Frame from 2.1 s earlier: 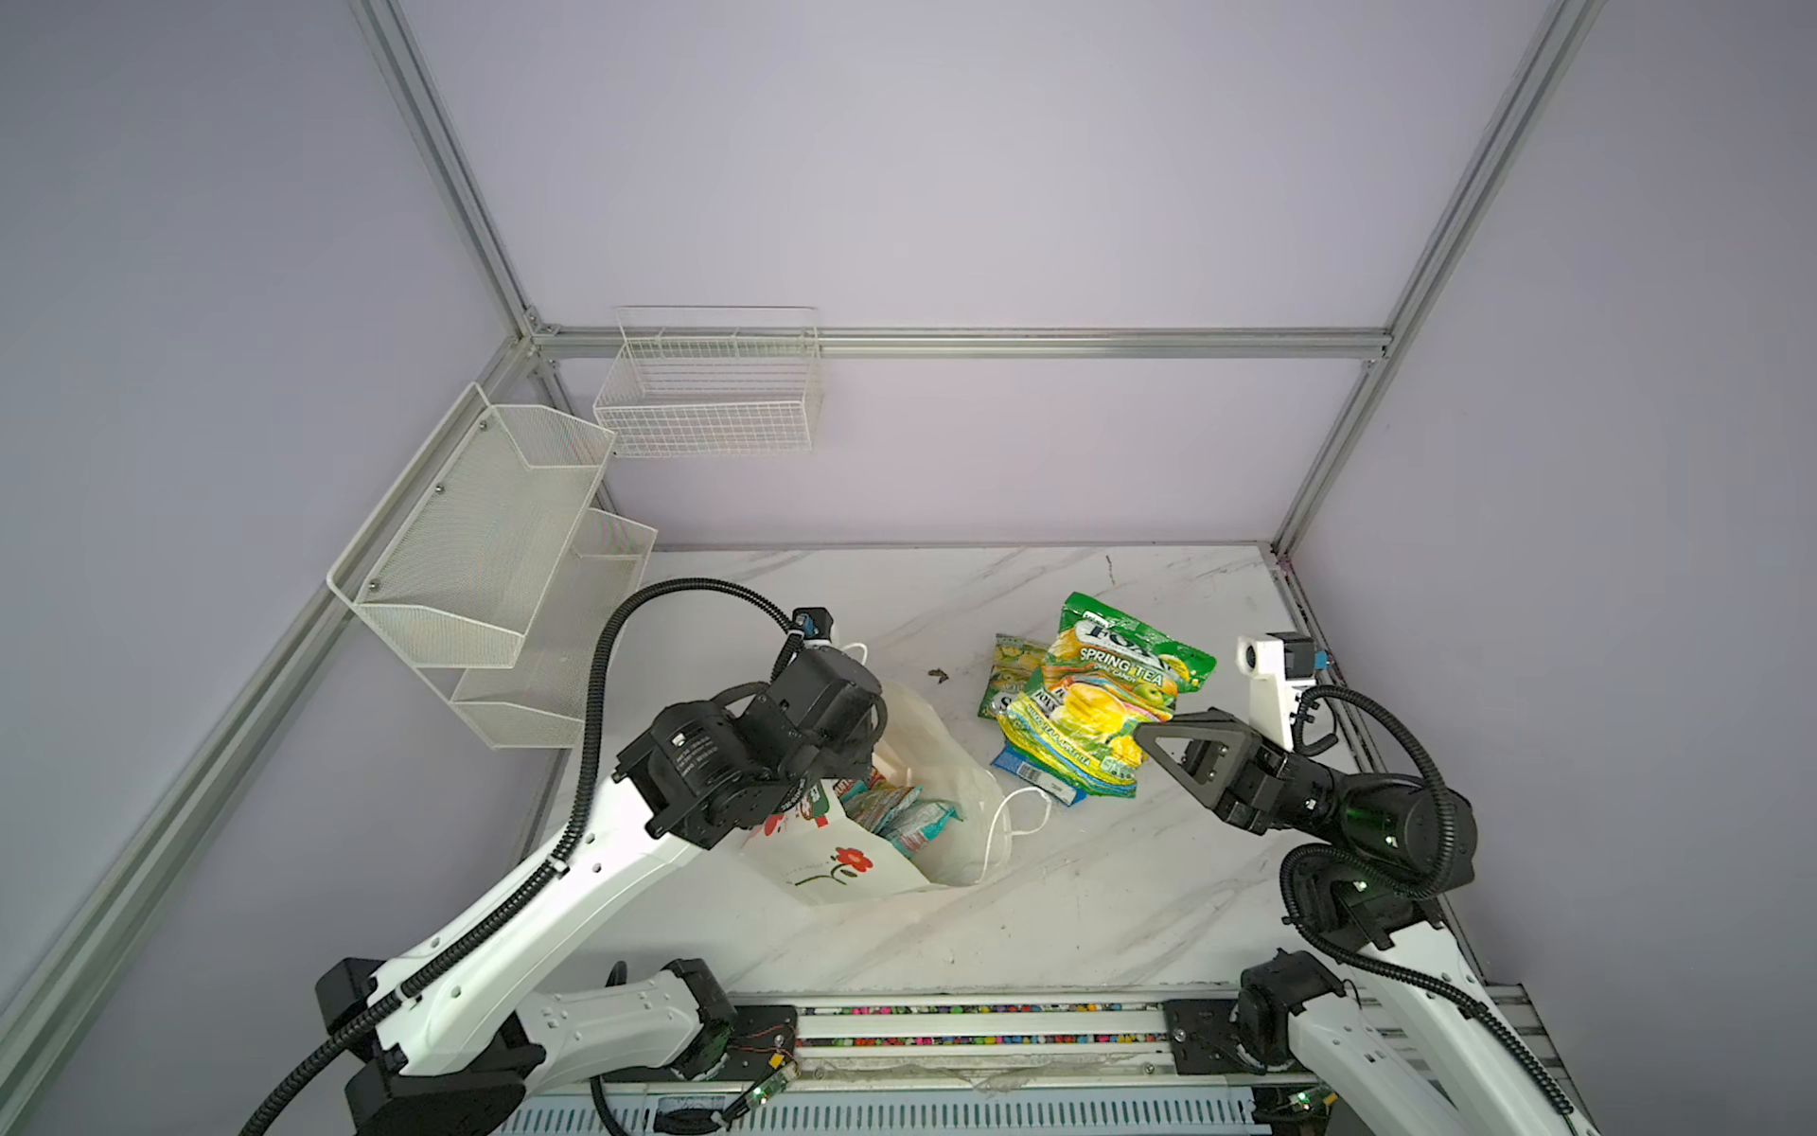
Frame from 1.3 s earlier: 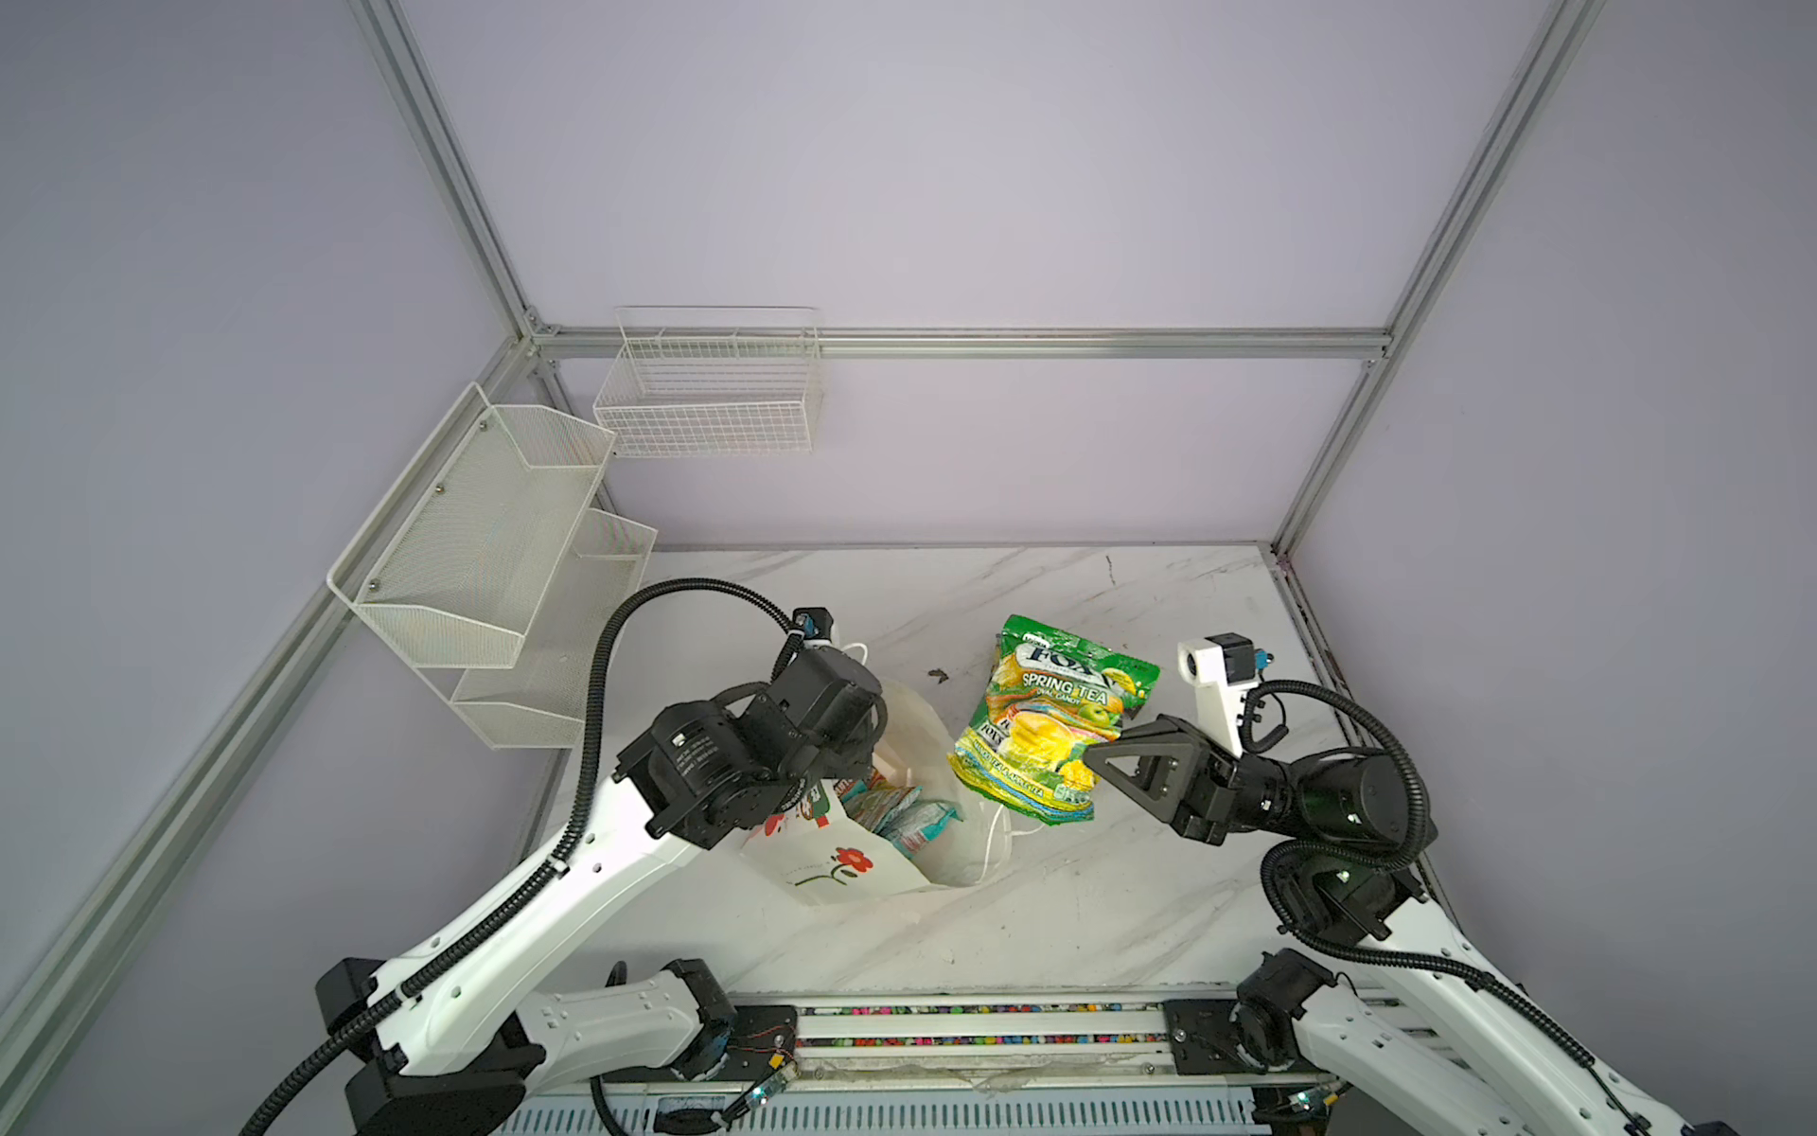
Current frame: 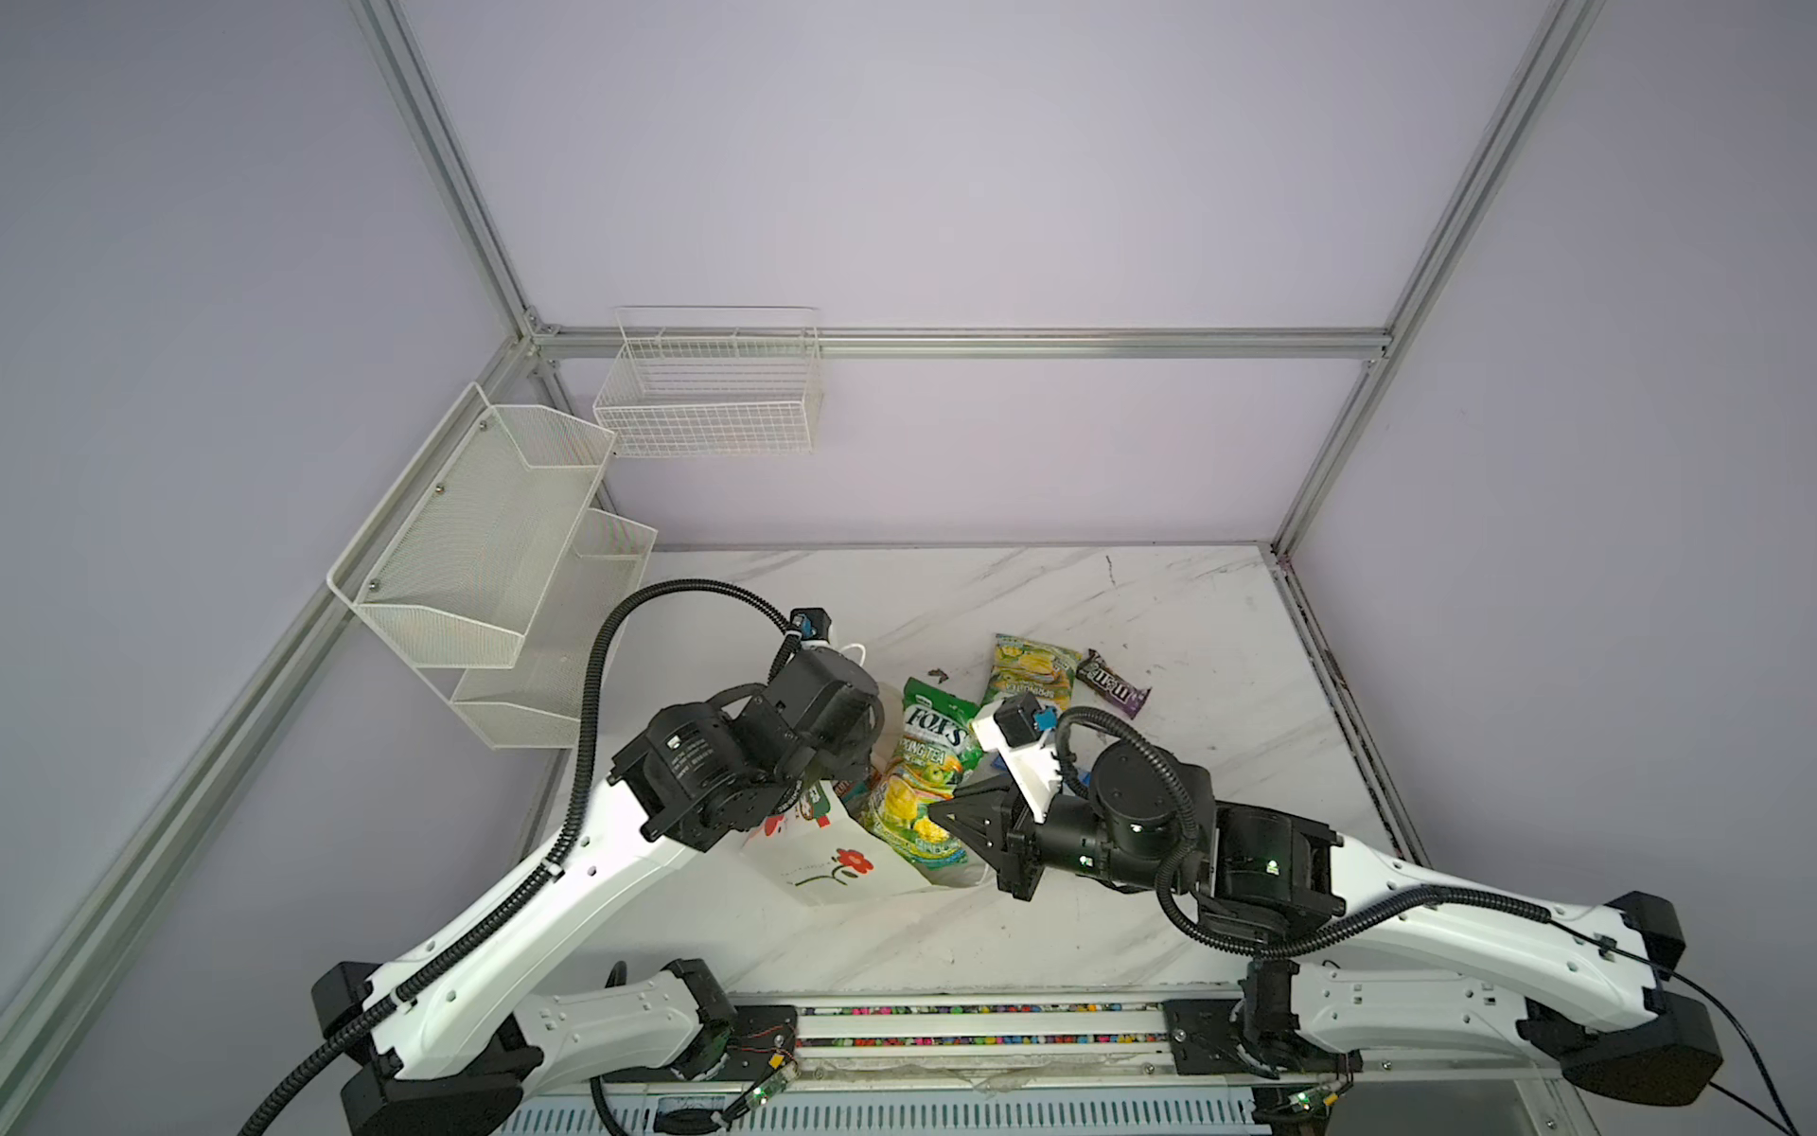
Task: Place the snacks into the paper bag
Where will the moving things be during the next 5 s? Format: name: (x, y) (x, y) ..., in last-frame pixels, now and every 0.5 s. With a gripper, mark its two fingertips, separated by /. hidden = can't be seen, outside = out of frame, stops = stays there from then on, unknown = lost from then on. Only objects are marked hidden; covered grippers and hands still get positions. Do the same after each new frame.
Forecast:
green and yellow Fox's candy pouch: (928, 772) (906, 790) (896, 801) (892, 808) (888, 809) (885, 806) (881, 801) (870, 790) stops
robot's right gripper: (930, 810)/(934, 804) (907, 824)/(912, 817) (905, 833)/(910, 826) (904, 845)/(910, 838) (898, 849)/(904, 842) (898, 837)/(903, 830) (889, 834)/(895, 826) (872, 841)/(902, 805) (897, 829)/(938, 784) (984, 795)/(1046, 753) (1030, 724)/(1097, 715)

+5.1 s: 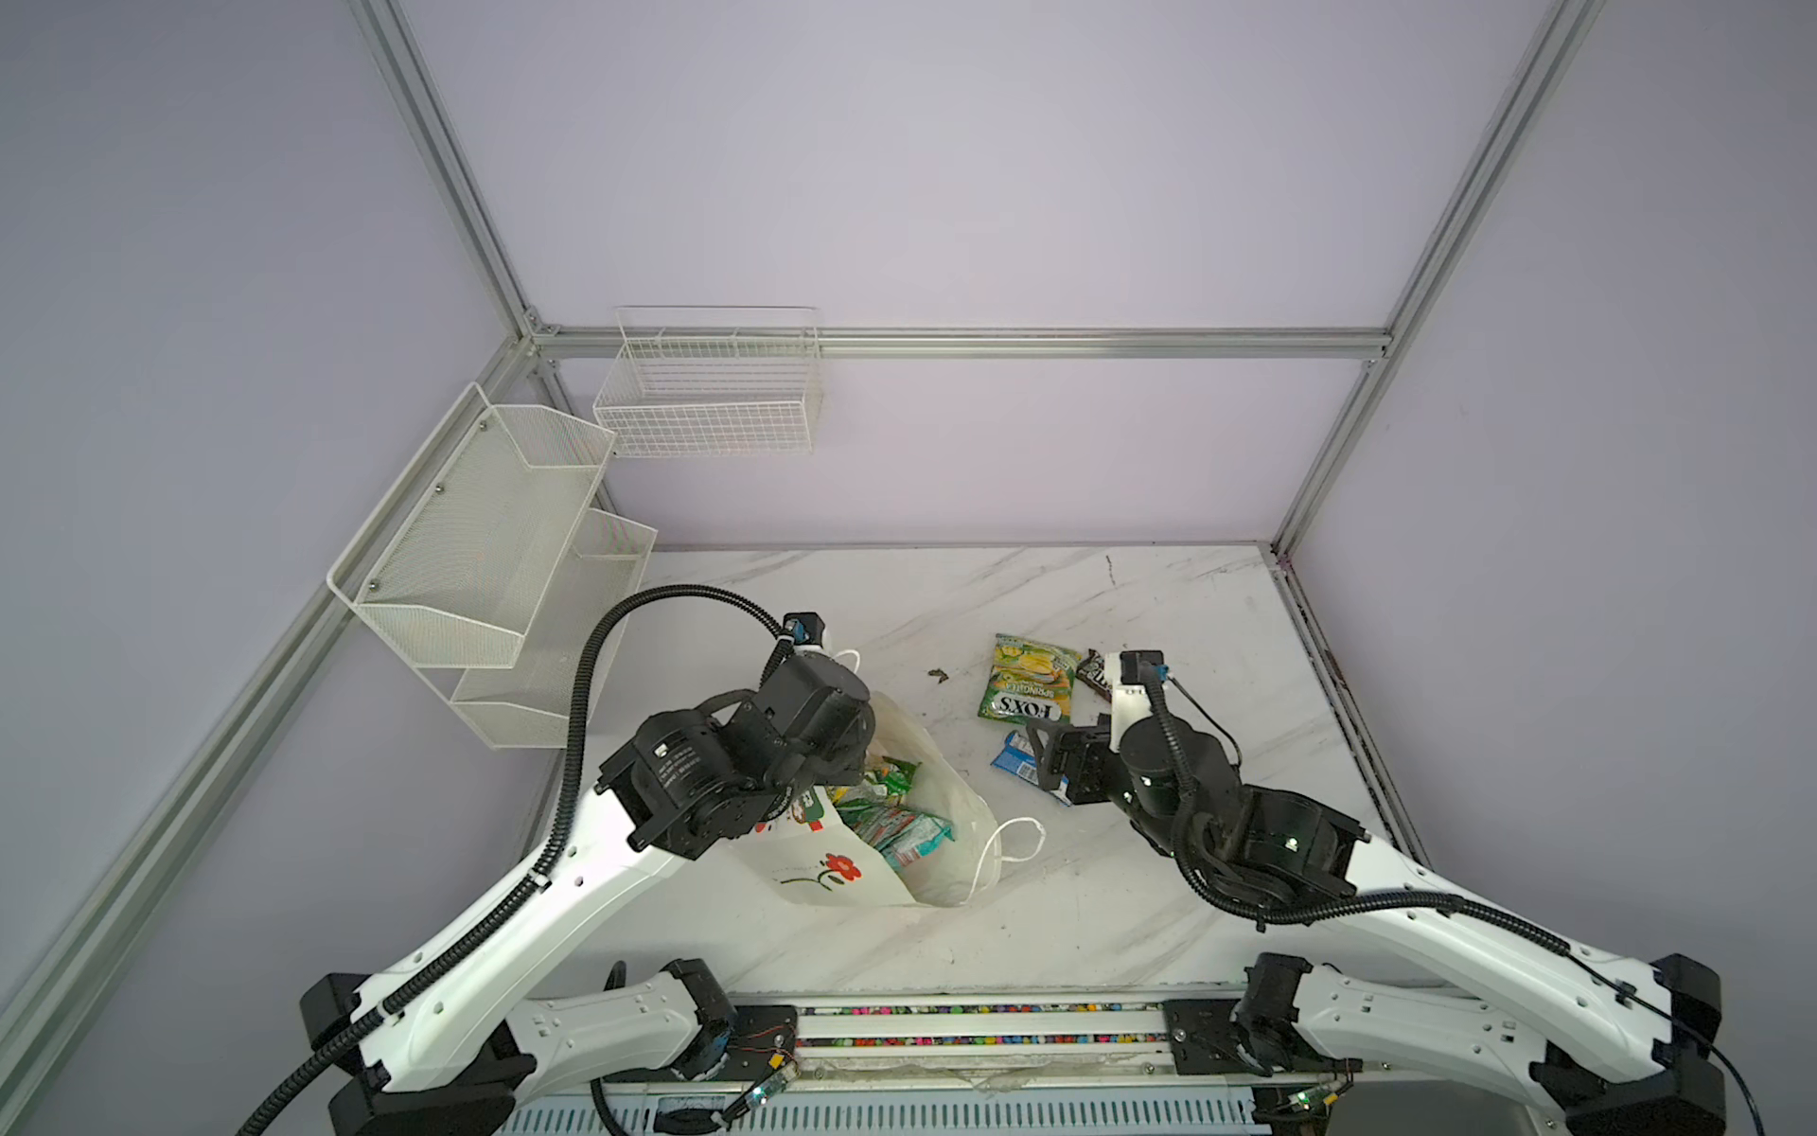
blue snack bar: (1042, 770) (1042, 770) (1042, 770) (1042, 770) (1042, 770) (1042, 770) (1040, 770) (1041, 768) (1055, 763) (1061, 753) (1058, 733)
robot's right gripper: (1030, 723)/(1097, 720) (1053, 732)/(1114, 741) (1078, 755)/(1124, 775) (1081, 770)/(1114, 791) (1075, 778)/(1103, 797) (1065, 777)/(1084, 792) (1074, 793)/(1075, 793) (1074, 789)/(1075, 790) (1073, 765)/(1074, 766) (1074, 757)/(1075, 757) (1074, 738)/(1074, 738)

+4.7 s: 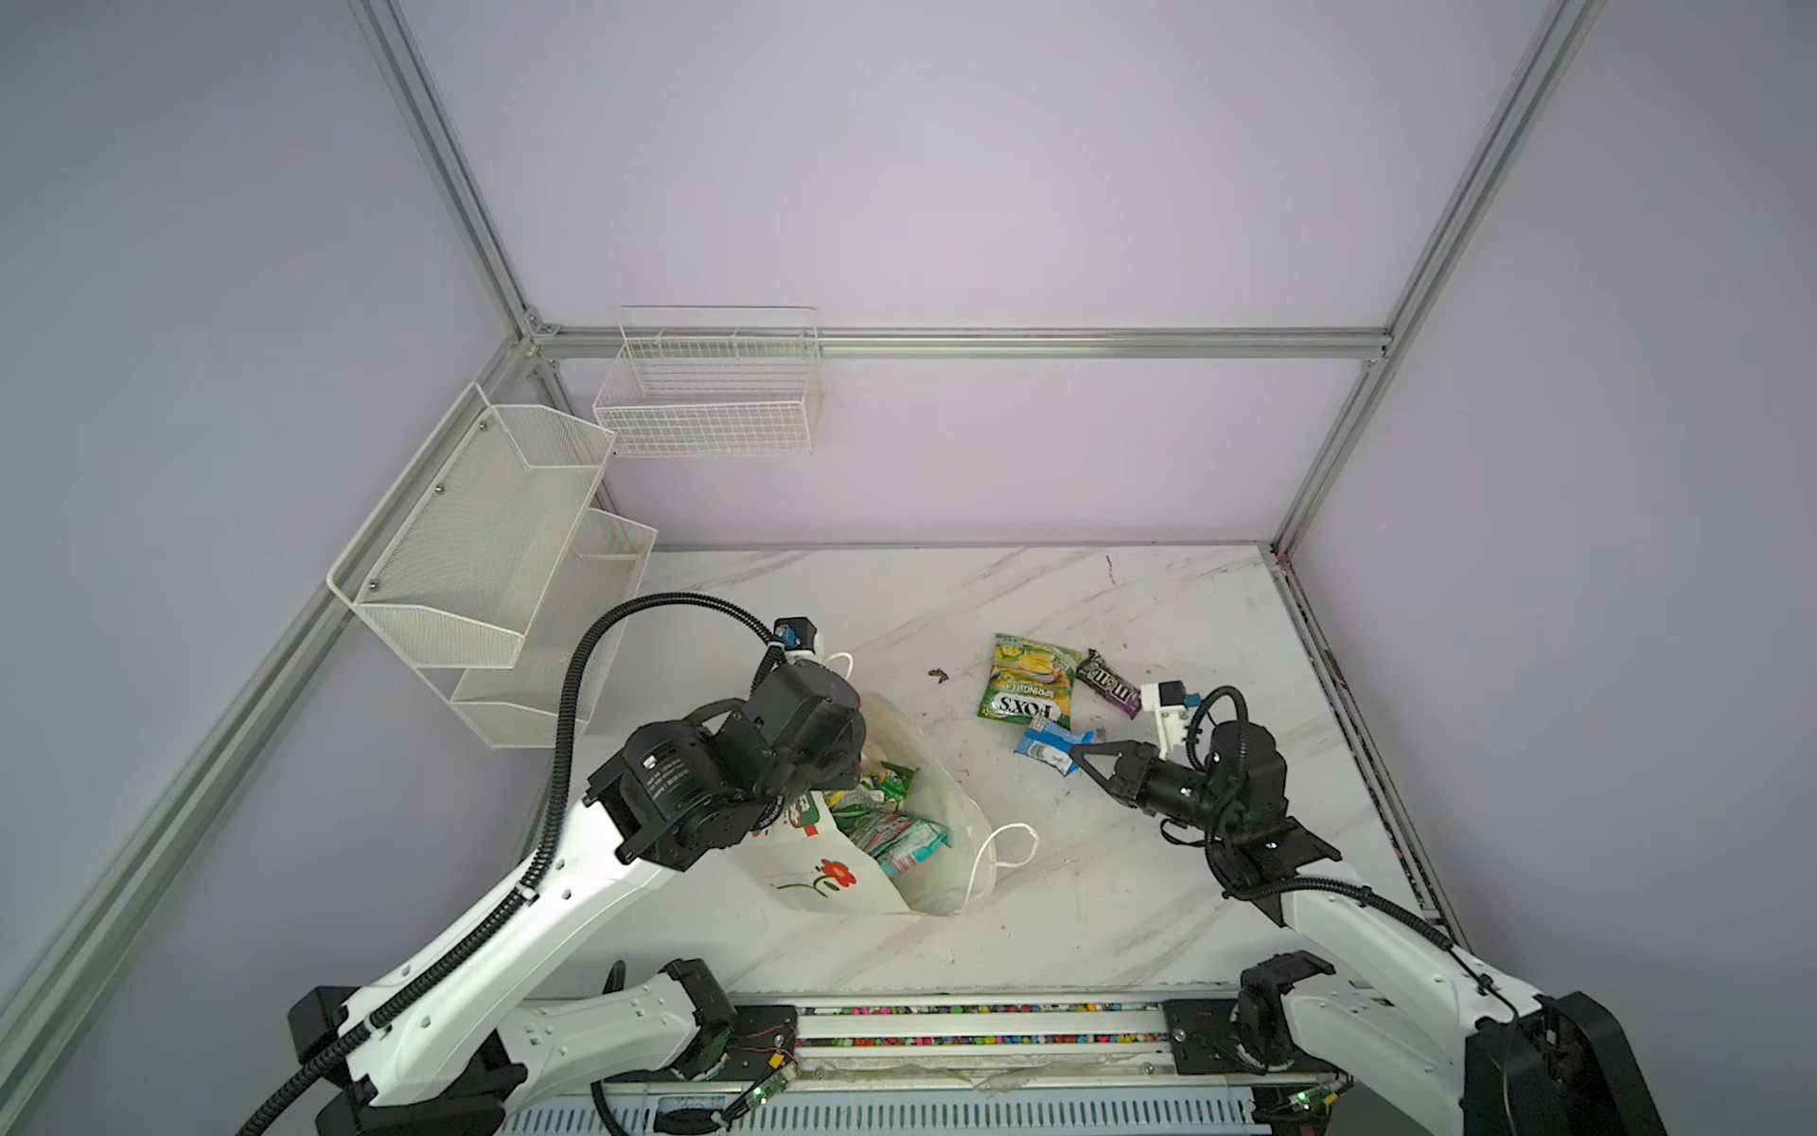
blue snack bar: (1059, 747) (1057, 723) (1062, 710) (1068, 716) (1046, 744) (1006, 766) (969, 778) (941, 767) (923, 760) (910, 754) (901, 753)
robot's right gripper: (1074, 752)/(1074, 753) (1078, 734)/(1078, 734) (1093, 726)/(1093, 726) (1111, 734)/(1111, 733) (1089, 775)/(1088, 774) (1052, 786)/(1051, 785) (1006, 795)/(1005, 794) (979, 786)/(978, 785) (953, 776)/(952, 775) (941, 770)/(941, 769) (936, 767)/(936, 766)

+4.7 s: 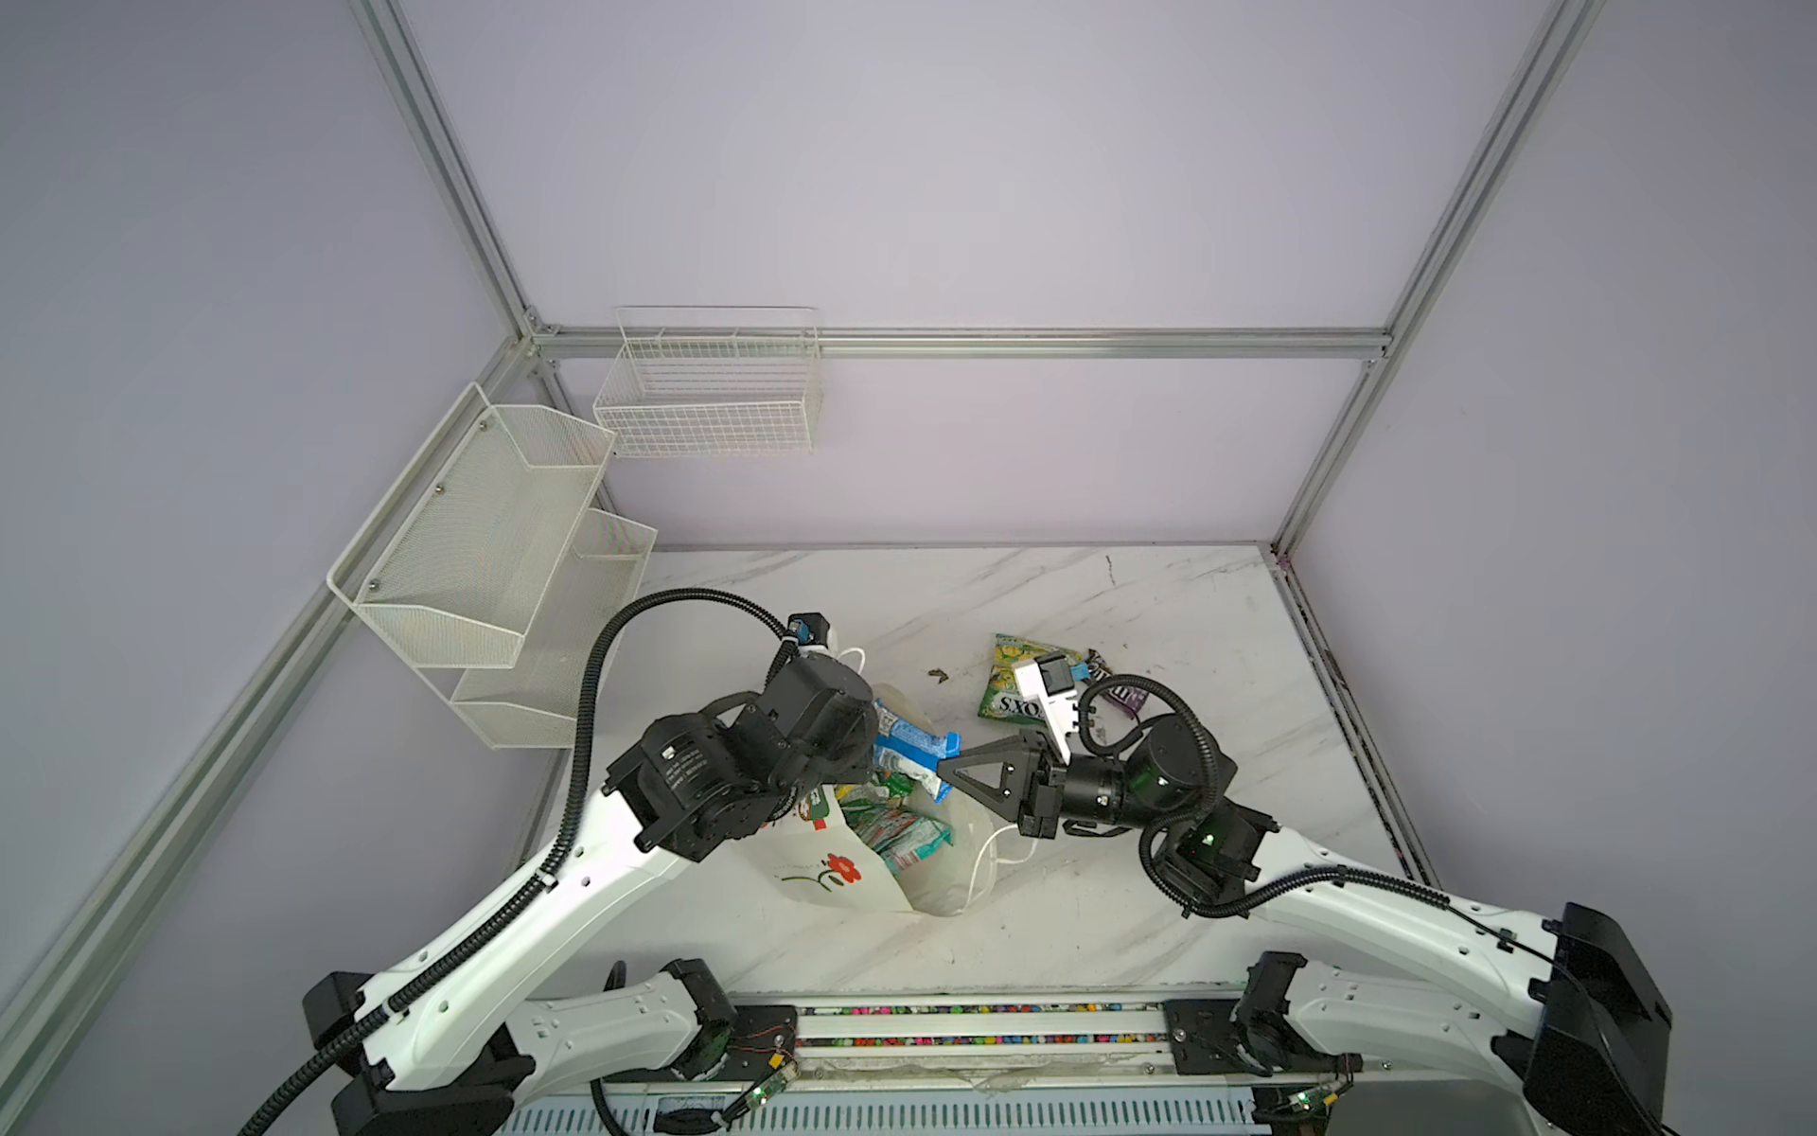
robot's right gripper: (939, 769)/(939, 768) (934, 765)/(934, 764) (922, 764)/(923, 763) (912, 753)/(913, 753) (898, 756)/(899, 755) (873, 778)/(885, 761) (899, 771)/(913, 751) (941, 752)/(965, 734) (991, 719)/(1020, 714) (1015, 714)/(1045, 718) (1023, 714)/(1053, 721)

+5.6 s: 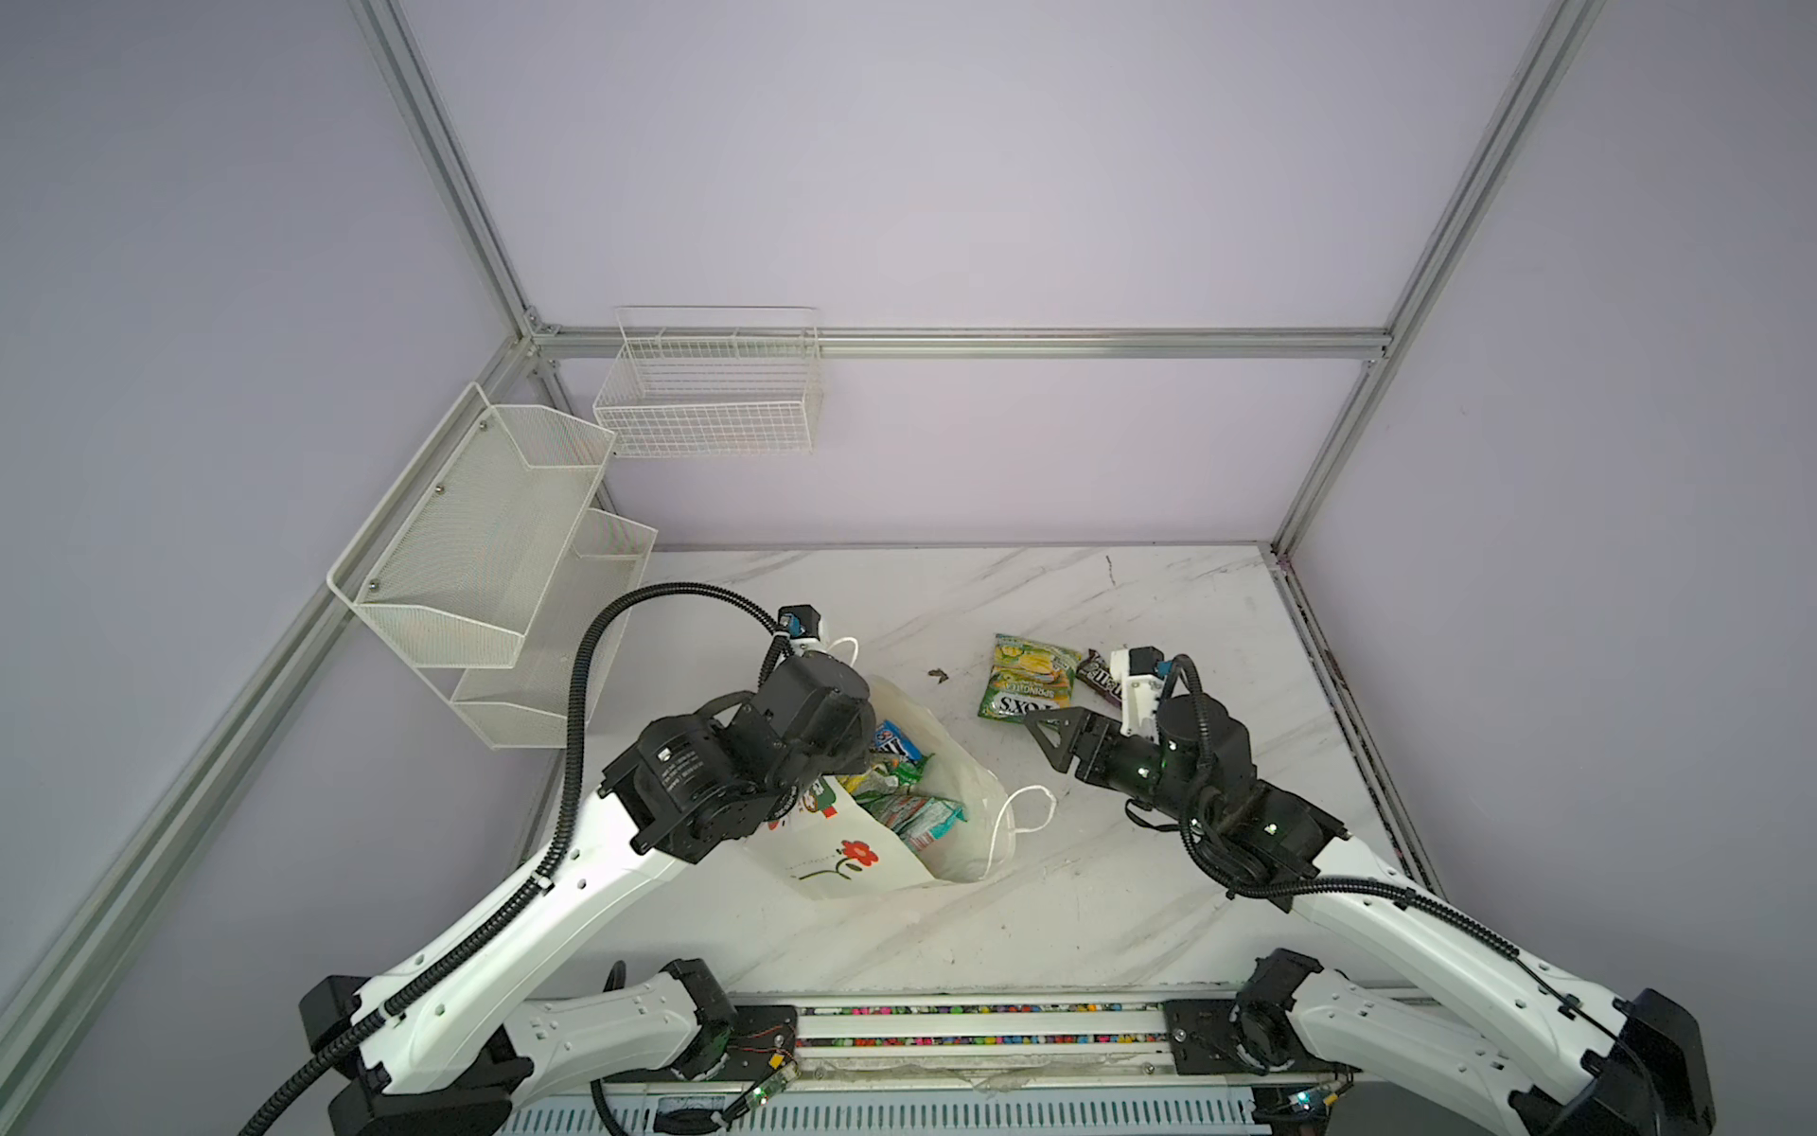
green Fox's candy pouch: (1031, 682) (1031, 682) (1031, 682) (1031, 682) (1031, 682) (1031, 682) (1031, 682) (1031, 682) (1030, 687) (1047, 696) (1070, 682)
robot's right gripper: (1029, 716)/(1062, 727) (1038, 714)/(1072, 727) (1043, 712)/(1079, 730) (1046, 725)/(1082, 744) (1059, 728)/(1092, 751) (1063, 741)/(1091, 767) (1051, 726)/(1073, 749) (1046, 715)/(1062, 733) (1057, 737)/(1058, 738) (1074, 728)/(1074, 729) (1097, 680)/(1098, 680)

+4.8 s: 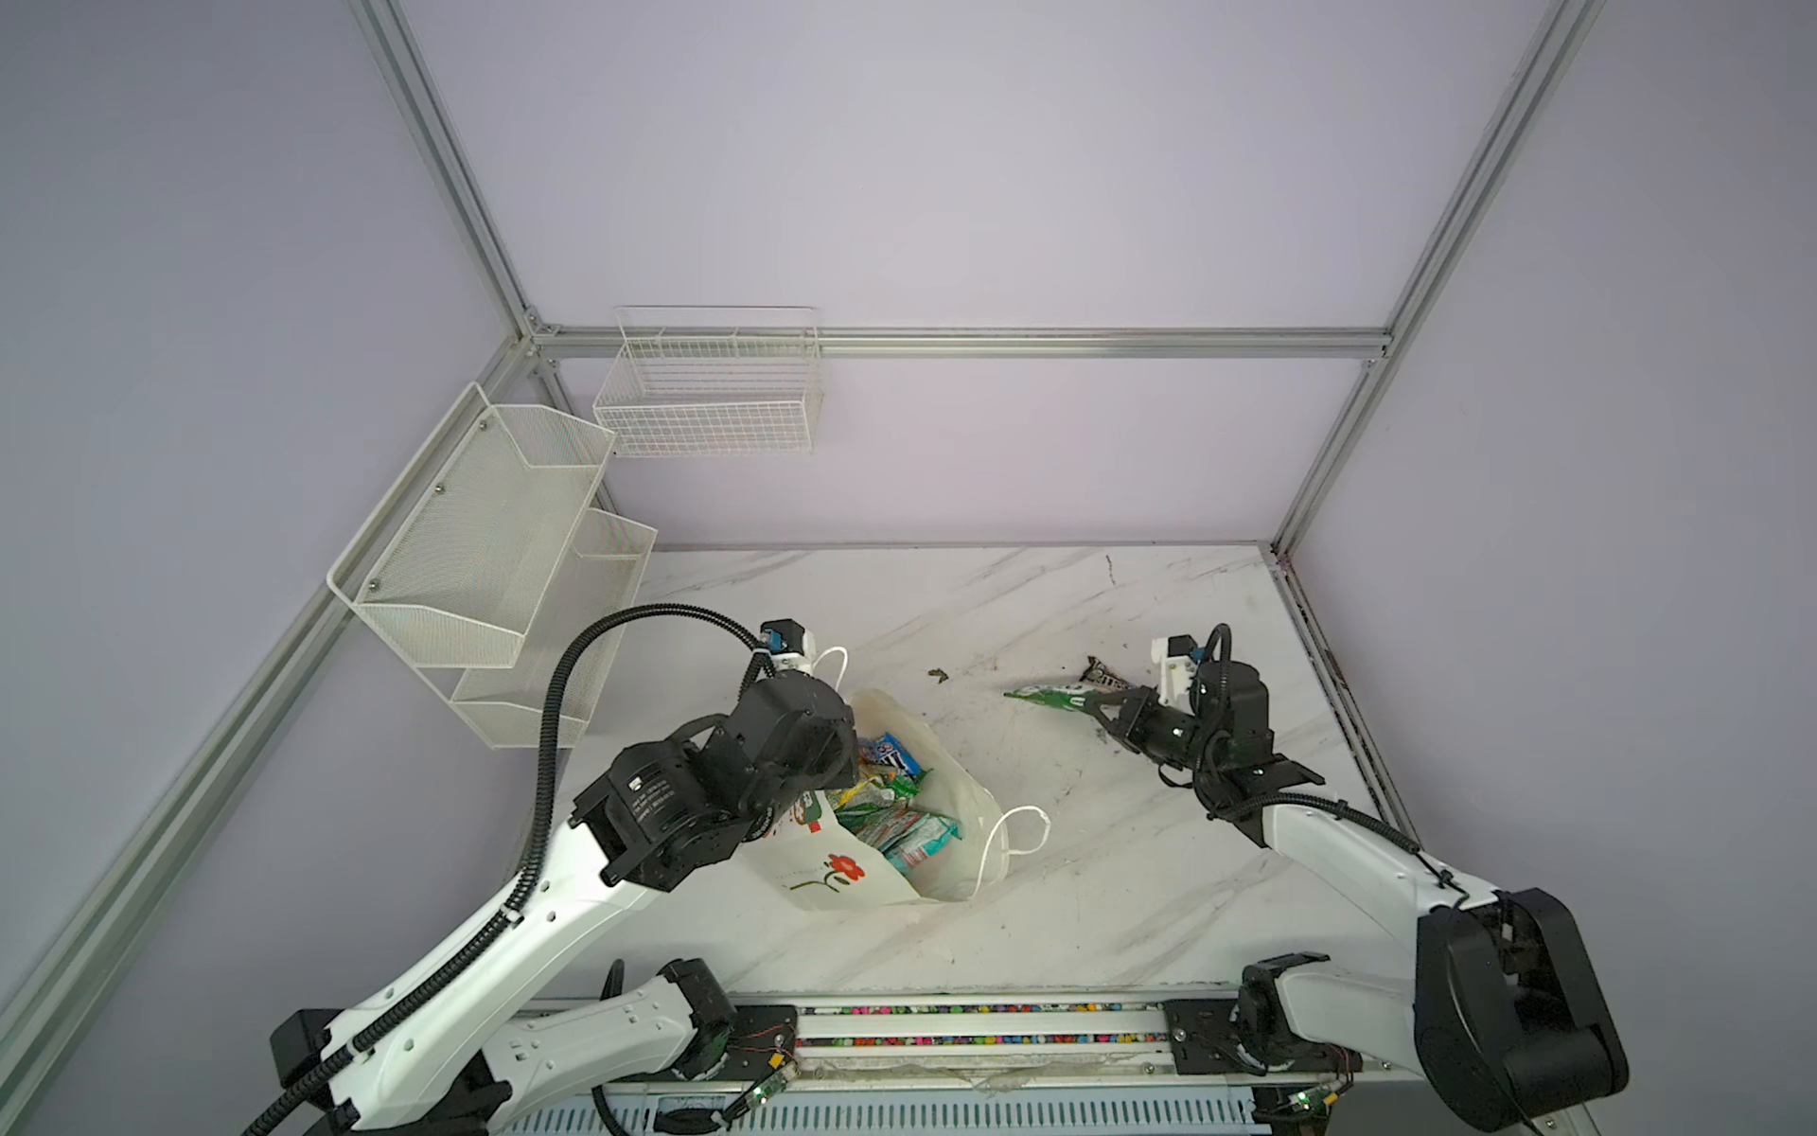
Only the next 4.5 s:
green Fox's candy pouch: (1067, 696) (1073, 662) (1070, 662) (1076, 662) (1084, 669) (1093, 676) (1097, 683) (1099, 687) (1077, 705) (1024, 741)
robot's right gripper: (1089, 701)/(1089, 702) (1103, 657)/(1104, 657) (1107, 650)/(1108, 650) (1121, 645)/(1121, 644) (1130, 653)/(1130, 652) (1143, 659)/(1143, 658) (1148, 663)/(1147, 662) (1150, 669)/(1150, 667) (1151, 679)/(1150, 677) (1097, 711)/(1097, 710)

